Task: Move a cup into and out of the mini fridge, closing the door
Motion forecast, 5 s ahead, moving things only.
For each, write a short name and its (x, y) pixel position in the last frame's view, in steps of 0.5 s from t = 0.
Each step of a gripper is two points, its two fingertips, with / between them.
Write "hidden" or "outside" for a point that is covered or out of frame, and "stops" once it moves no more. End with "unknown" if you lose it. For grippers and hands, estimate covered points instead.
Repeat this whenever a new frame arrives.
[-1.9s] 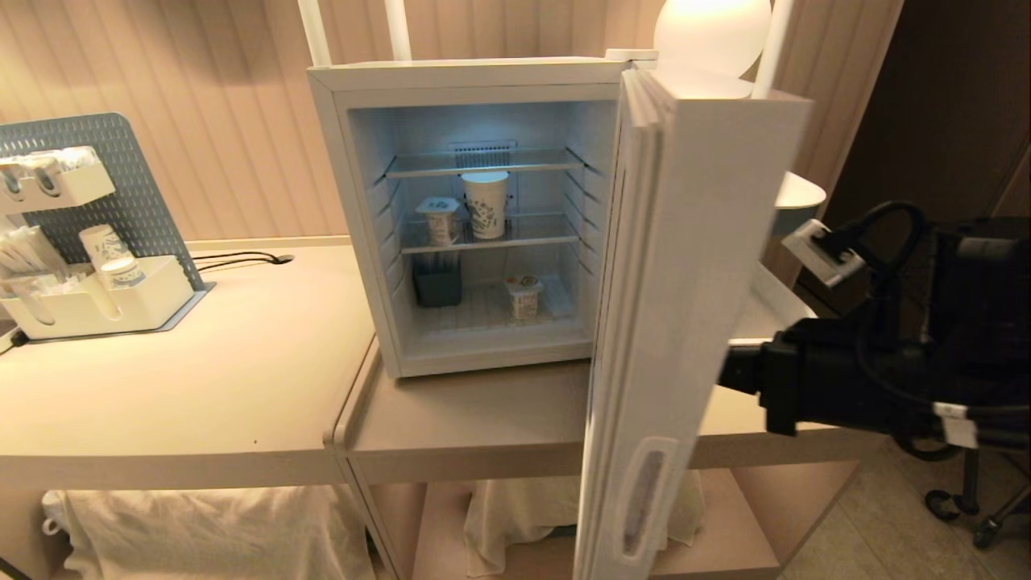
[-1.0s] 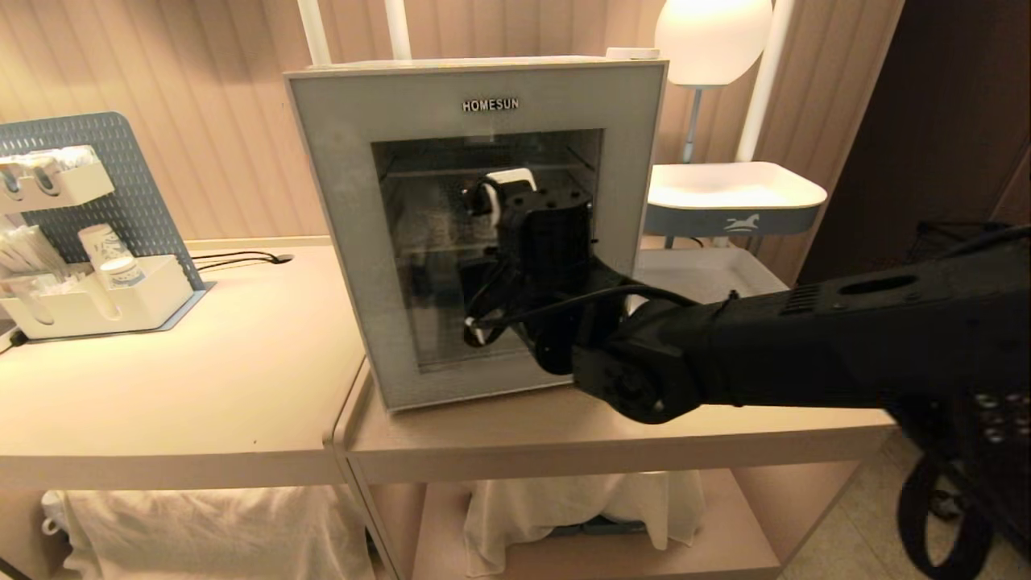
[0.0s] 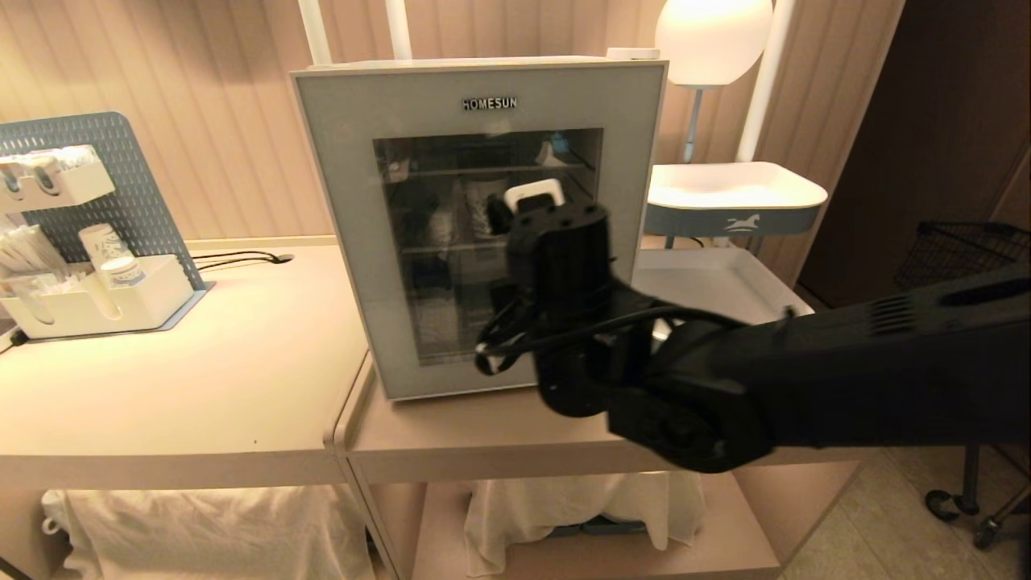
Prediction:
mini fridge glass door: (488, 240) (488, 240) (488, 242) (494, 242) (524, 242) (555, 242) (562, 242) (559, 243) (567, 262) stops
small yogurt cup with white lid: (440, 222) (440, 223) (440, 226) (444, 225) (466, 225) (488, 224) (495, 225) (493, 227) (492, 243) stops
robot's right gripper: (550, 271)/(552, 270) outside outside outside outside stops

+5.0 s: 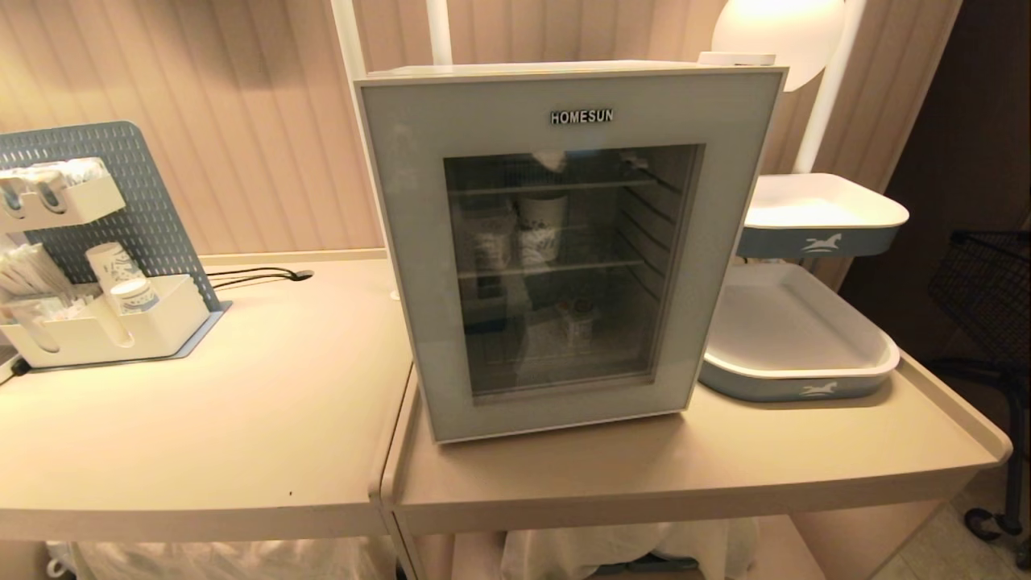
mini fridge glass door: (569, 264) (569, 264) (569, 264) (569, 264) (569, 264) (569, 264) (570, 264) (575, 269) (583, 277) (617, 303) (647, 325)
robot's left gripper: outside (191, 225)/(219, 217) (323, 299)/(326, 307) (371, 309)/(362, 321) (395, 308)/(388, 326) (400, 299)/(400, 319) (407, 300)/(413, 319) (417, 310)/(420, 332) (425, 331)/(419, 361) (456, 363)/(436, 428) (475, 474)/outside

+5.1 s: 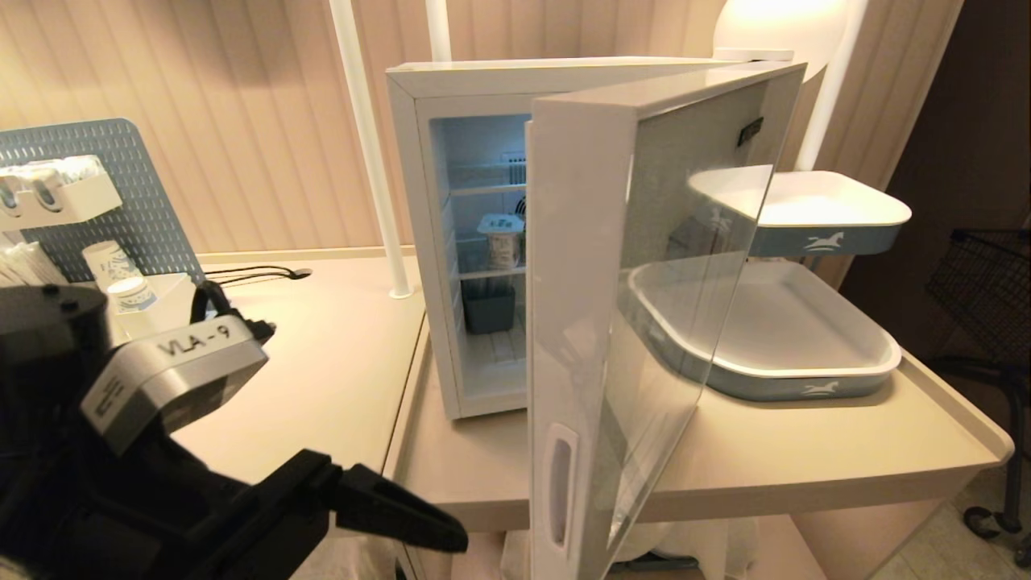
mini fridge glass door: (654, 330) (672, 335) (745, 336) (823, 329) (841, 324) stops
robot's left gripper: (465, 527)/outside (481, 520)/outside (599, 473)/outside (556, 462)/outside (573, 454)/outside (508, 414)/(560, 521) (125, 318)/(205, 323) outside stops

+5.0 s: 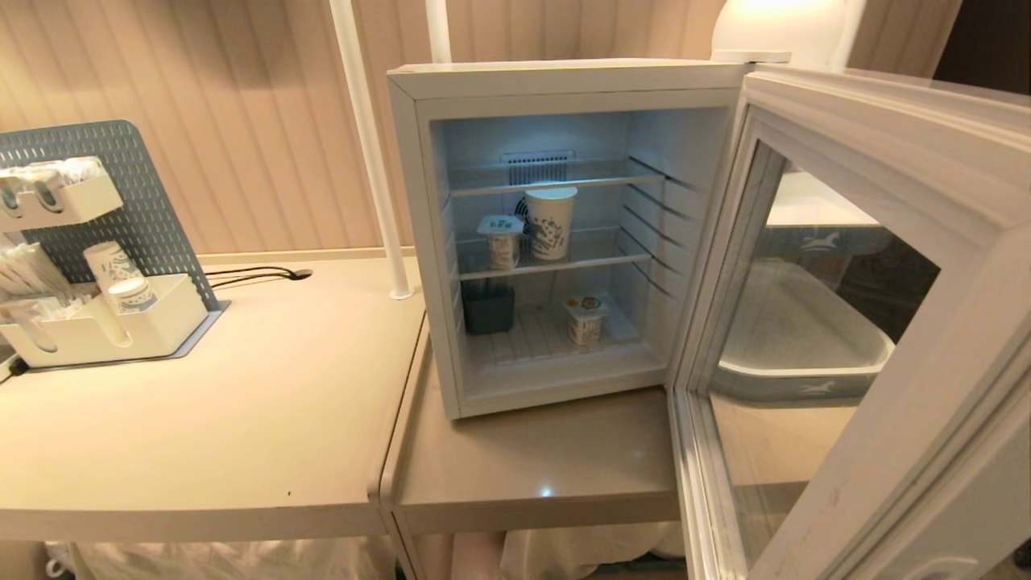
mini fridge glass door: (841, 324) (841, 324) (841, 324) (811, 313) (758, 289) (798, 279) (853, 271) (893, 261) (914, 246) (934, 232) (934, 233)
small yogurt cup with white lid: (503, 240) (503, 240) (503, 240) (503, 234) (504, 217) (541, 212) (583, 209) (621, 203) (655, 194) (686, 185) (686, 186)

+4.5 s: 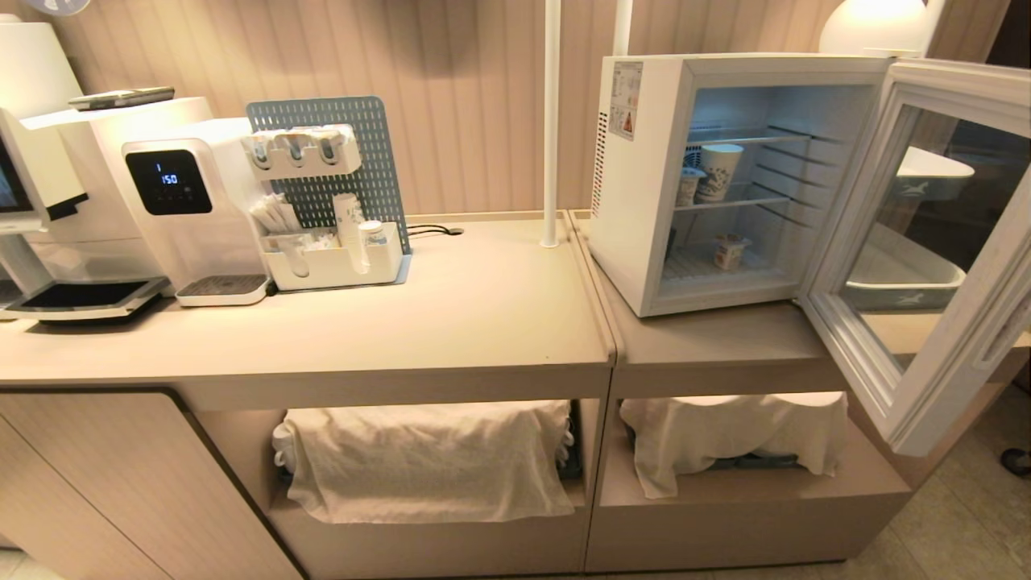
mini fridge glass door: (934, 232) (934, 233) (933, 233) (944, 240) (981, 265) (1005, 284) stops
small yogurt cup with white lid: (686, 185) (686, 186) (685, 186) (691, 191) (715, 206) (734, 217) stops

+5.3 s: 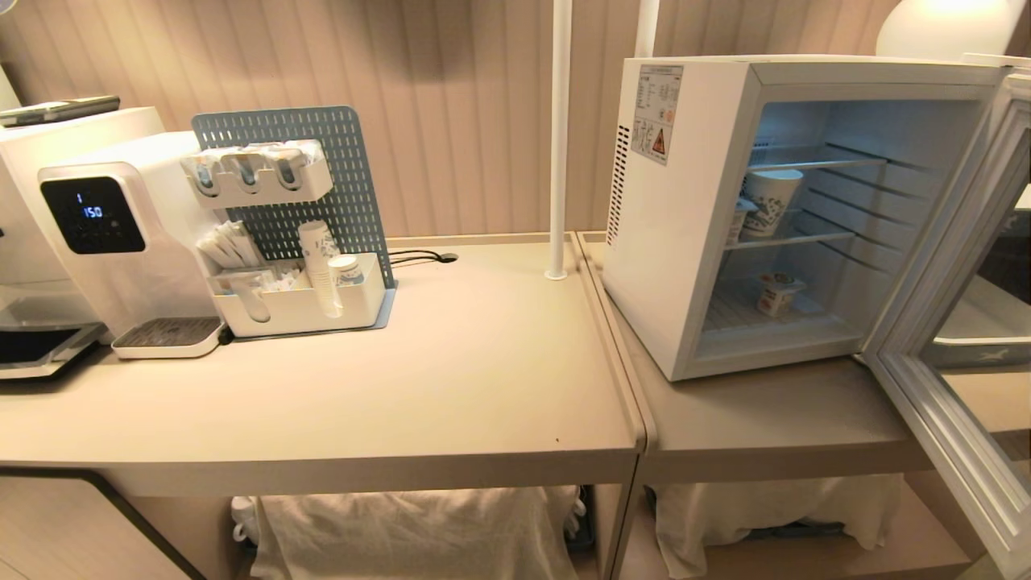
small yogurt cup with white lid: (736, 219) (739, 221) (742, 224) (744, 226) (744, 226) (744, 226) (744, 226) (745, 226) (747, 226) (749, 227) (796, 220)
robot's right gripper: outside outside outside (863, 272)/(868, 271) (770, 244)/(811, 244) (743, 243)/(797, 244) (721, 243)/(776, 245) (708, 241)/(761, 243) (707, 240)/(749, 241) (719, 245)/(741, 245) (760, 242)/(785, 242)

